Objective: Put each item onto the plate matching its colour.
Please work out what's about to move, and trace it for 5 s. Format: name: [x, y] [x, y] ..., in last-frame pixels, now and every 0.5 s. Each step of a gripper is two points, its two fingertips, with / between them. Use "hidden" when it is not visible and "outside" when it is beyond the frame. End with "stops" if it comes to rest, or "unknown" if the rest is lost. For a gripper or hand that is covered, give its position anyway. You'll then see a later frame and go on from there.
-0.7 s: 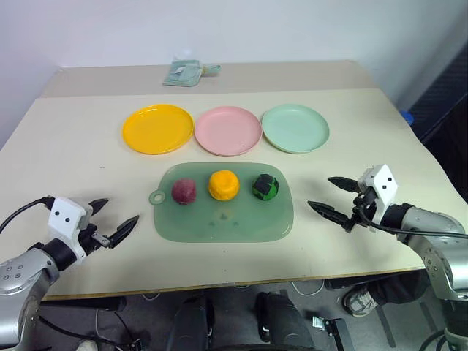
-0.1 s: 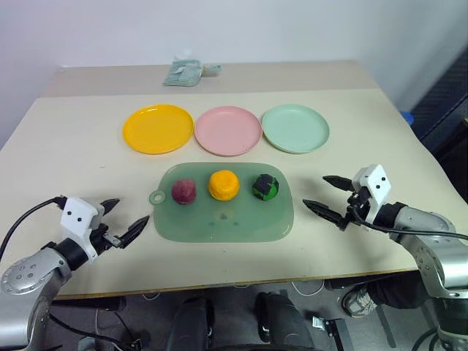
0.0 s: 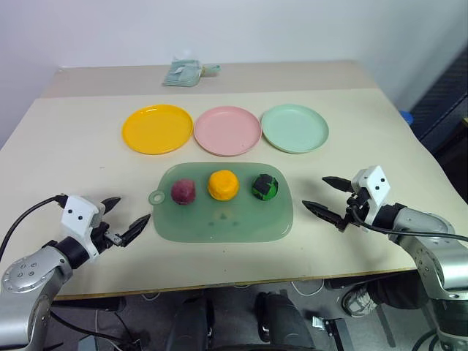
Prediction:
purple ball: [184, 191] [184, 191] [184, 191] [184, 191] [185, 190] [186, 190] [186, 189] [184, 183] [202, 142] [219, 126] [223, 138]
left gripper: [121, 197]/[151, 214] [133, 194]/[161, 211] [144, 190]/[172, 209] [159, 183]/[185, 203] [169, 183]/[193, 201] [177, 181]/[200, 199] [181, 178]/[205, 195] [181, 174]/[200, 185] [198, 135]/[216, 144] [208, 112]/[230, 117] [201, 109]/[230, 112]
right gripper: [322, 178]/[302, 201] [314, 177]/[295, 201] [307, 176]/[288, 201] [295, 178]/[277, 205] [280, 181]/[264, 212] [269, 184]/[255, 216] [265, 185]/[250, 218] [263, 184]/[246, 218] [260, 169]/[242, 202] [265, 156]/[244, 187] [274, 152]/[250, 179]

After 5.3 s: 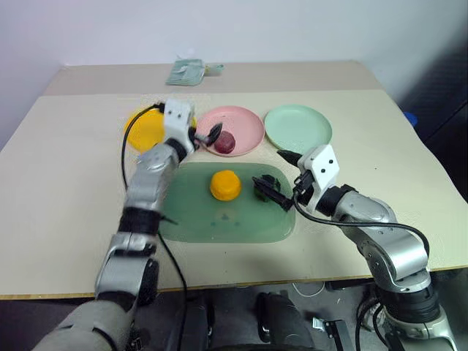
yellow-orange ball: [227, 185] [229, 184] [229, 184] [208, 144] [167, 130] [164, 131] [165, 132] [165, 132] [165, 132] [165, 132] [160, 134]
green and black ball: [267, 188] [270, 187] [270, 187] [270, 187] [270, 187] [270, 187] [268, 187] [268, 187] [268, 185] [268, 181] [298, 129]
left gripper: [190, 118]/[222, 123] [199, 156]/[220, 177] [218, 172]/[237, 191] [201, 137]/[222, 150] [155, 125]/[181, 129] [143, 121]/[178, 122] [193, 149]/[218, 167] [208, 184]/[226, 213] [210, 193]/[226, 223] [211, 194]/[227, 224] [210, 184]/[229, 211]
right gripper: [276, 151]/[252, 177] [272, 176]/[254, 208] [268, 184]/[251, 216] [265, 181]/[248, 213] [261, 175]/[244, 209] [262, 172]/[244, 205] [275, 166]/[254, 194] [279, 168]/[256, 191] [277, 171]/[257, 189] [273, 172]/[258, 184] [301, 121]/[288, 129]

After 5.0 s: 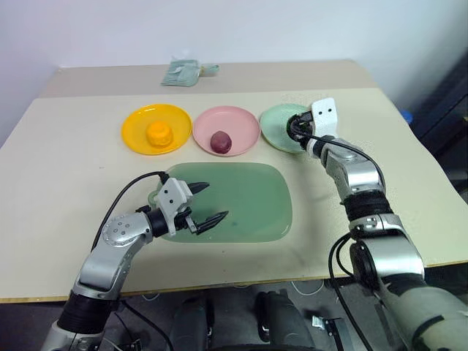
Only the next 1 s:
green and black ball: [298, 129] [301, 140] [301, 140]
left gripper: [210, 184]/[229, 211] [199, 180]/[221, 205] [140, 185]/[166, 204]
right gripper: [301, 121]/[288, 129] [314, 113]/[290, 121] [309, 167]/[292, 191]

